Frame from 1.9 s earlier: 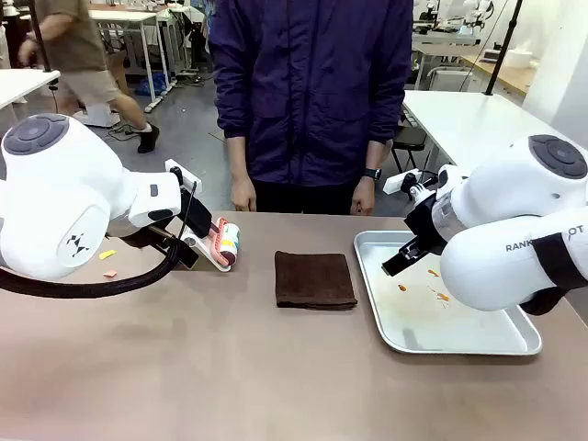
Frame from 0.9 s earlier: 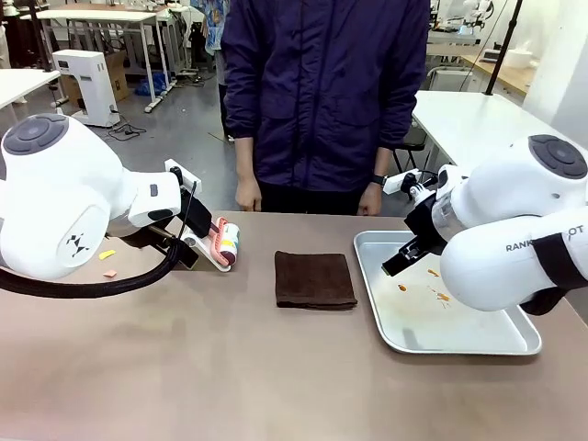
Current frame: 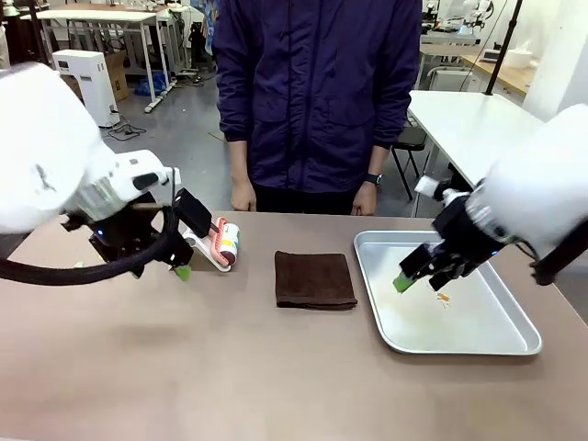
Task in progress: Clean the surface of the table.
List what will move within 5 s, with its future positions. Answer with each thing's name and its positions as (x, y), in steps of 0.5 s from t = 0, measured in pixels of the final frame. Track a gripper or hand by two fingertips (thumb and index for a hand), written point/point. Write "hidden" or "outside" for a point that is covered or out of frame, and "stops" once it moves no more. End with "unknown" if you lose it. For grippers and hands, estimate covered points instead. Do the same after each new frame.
robot's left gripper: (188, 277)/(146, 274) (97, 216)/(68, 242) (3, 166)/(1, 212) (25, 141)/(28, 190) (12, 140)/(17, 190) (52, 128)/(46, 175) (140, 149)/(116, 184) (169, 179)/(140, 207) (167, 180)/(138, 207) (172, 179)/(142, 206) (195, 188)/(166, 212)
robot's right gripper: (431, 286)/(397, 285) (505, 245)/(495, 208) outside outside outside (586, 260)/outside (452, 252)/(426, 230) (385, 273)/(351, 261) (380, 279)/(345, 266) (371, 277)/(334, 270) (364, 267)/(325, 259)

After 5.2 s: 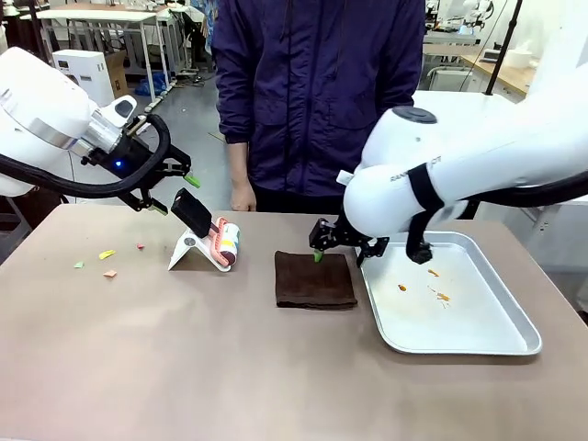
pink lint roller with black handle: (210, 230) (210, 230) (210, 230) (210, 230) (210, 230) (211, 229) (214, 221) (218, 194) (152, 180) (58, 175) (11, 195)
brown cloth: (314, 280) (314, 280) (314, 280) (314, 280) (313, 280) (312, 280) (312, 277) (308, 254) (334, 244) (421, 257) (492, 242)
robot's left gripper: (199, 188)/(170, 212) (203, 187)/(173, 211) (205, 188)/(175, 211) (205, 198)/(186, 212) (201, 206)/(190, 214) (200, 209)/(192, 214) (202, 204)/(195, 209) (206, 175)/(200, 182) (136, 158)/(133, 168) (22, 161)/(24, 173) outside
robot's right gripper: (356, 266)/(318, 259) (348, 267)/(310, 263) (350, 275)/(313, 272) (341, 278)/(319, 276) (334, 274)/(320, 273) (326, 273)/(321, 273) (326, 272)/(322, 272) (303, 233)/(299, 231) (342, 214)/(341, 208) (422, 227)/(422, 221) (509, 216)/(511, 210)

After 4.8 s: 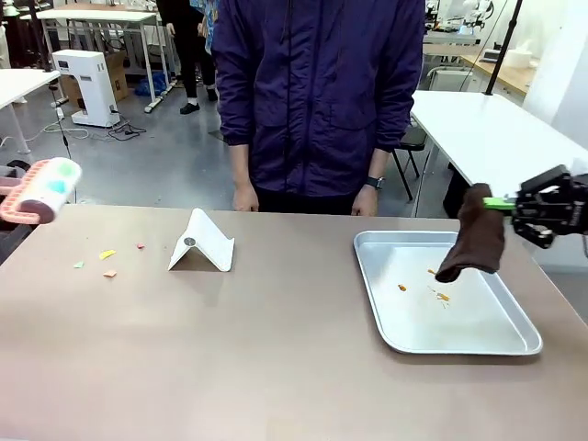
pink lint roller with black handle: (14, 189) (7, 204) (4, 213) (6, 215) (6, 215) (6, 215) (6, 228) (7, 242) (14, 255) (27, 261) (41, 264)
brown cloth: (476, 236) (516, 252) (541, 261) stops
hand on the left: (256, 211)/(250, 217) (256, 211)/(249, 217) (256, 211)/(249, 217) (256, 211)/(249, 217) (223, 204)/(214, 201) (175, 195)/(141, 195) (174, 195)/(140, 195) (172, 195)/(139, 195) (171, 196)/(138, 195) (170, 196)/(137, 196) (177, 196)/(149, 199)
robot's left gripper: outside outside outside outside outside outside outside outside outside outside (7, 253)/(2, 262)
robot's right gripper: (480, 211)/(481, 205) (548, 230)/(552, 224) (558, 240)/(562, 234) stops

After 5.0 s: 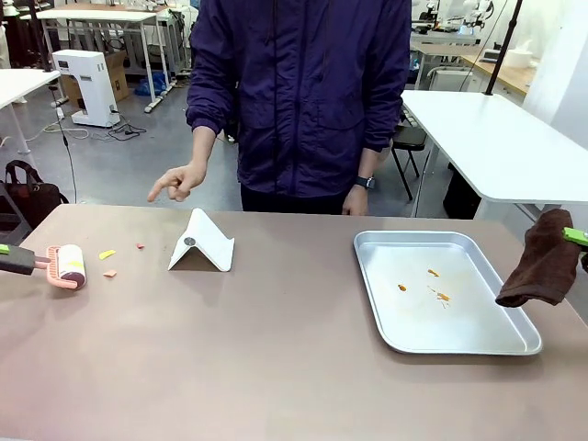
pink lint roller with black handle: (41, 264) (70, 257) (93, 252) (116, 246) (120, 244) (86, 222) (32, 208) (3, 216) stops
yellow paper scrap: (107, 254) (108, 254) hidden (140, 232) hidden hidden (61, 185) (6, 198) (2, 201) stops
orange paper scrap: (110, 274) hidden hidden (147, 249) hidden hidden hidden (5, 230) hidden hidden hidden
hand on the left: (177, 196)/(149, 199) (235, 210)/(227, 216) (216, 212)/(208, 219) (225, 220)/(217, 227) (231, 215)/(223, 220) (252, 213)/(244, 218) (270, 213)/(262, 218) (263, 213)/(254, 218) (253, 213)/(245, 219) stops
hand on the right: (344, 214)/(351, 220) (333, 213)/(340, 219) (339, 213)/(346, 219) (344, 219)/(352, 225) (345, 216)/(353, 222) (358, 215)/(365, 221) (371, 217)/(378, 222) (365, 217)/(372, 223) (355, 216)/(362, 221) stops
robot's left gripper: (7, 253)/(2, 262) (42, 248)/(36, 257) (70, 242)/(64, 251) (95, 237)/(89, 245) (105, 234)/(100, 242) (63, 206)/(61, 215) outside outside stops

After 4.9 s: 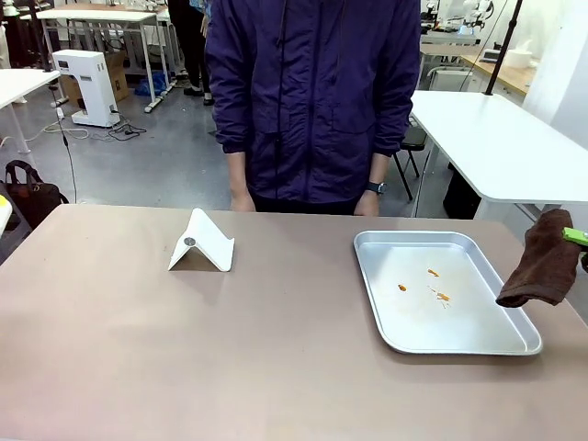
brown cloth: (541, 262) (506, 258) (483, 266) (469, 277) (447, 279) (434, 282) (427, 287) (421, 292) (440, 286) (445, 279) (446, 263)
robot's right gripper: (559, 240)/(563, 234) (517, 238)/(518, 233) (484, 247)/(481, 244) (462, 261)/(459, 258) (431, 266)/(428, 263) (413, 271)/(410, 268) (389, 284)/(387, 281) (399, 290)/(396, 288) (428, 278)/(426, 276) (434, 267)/(432, 264) (440, 244)/(440, 239)

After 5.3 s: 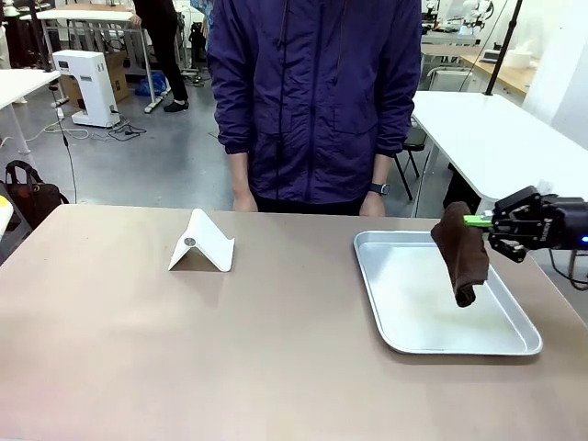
pink lint roller with black handle: (2, 213) (2, 213) (2, 213) (2, 213) (2, 213) (26, 205) (66, 193) (154, 187) (201, 205) (211, 221) (213, 230)
brown cloth: (461, 251) (488, 253) (490, 255) (490, 255) (490, 255) (446, 246) (373, 229) (312, 255) (298, 279) (303, 285) (308, 286)
yellow paper scrap: (2, 201) (2, 201) (2, 201) (2, 201) (2, 201) (46, 193) (120, 178) hidden hidden hidden hidden
robot's left gripper: outside outside outside outside outside outside (13, 181)/(15, 192) (136, 168)/(131, 176) (192, 186)/(185, 192) (203, 210)/(195, 215) (204, 211)/(196, 215)
robot's right gripper: (463, 228)/(463, 222) (495, 226)/(497, 220) (497, 229)/(499, 222) (497, 229)/(499, 222) (497, 229)/(499, 222) (482, 224)/(483, 217) (378, 203)/(377, 197) (305, 226)/(303, 221) (295, 260)/(292, 256) (320, 269)/(317, 266) (320, 271)/(317, 267)

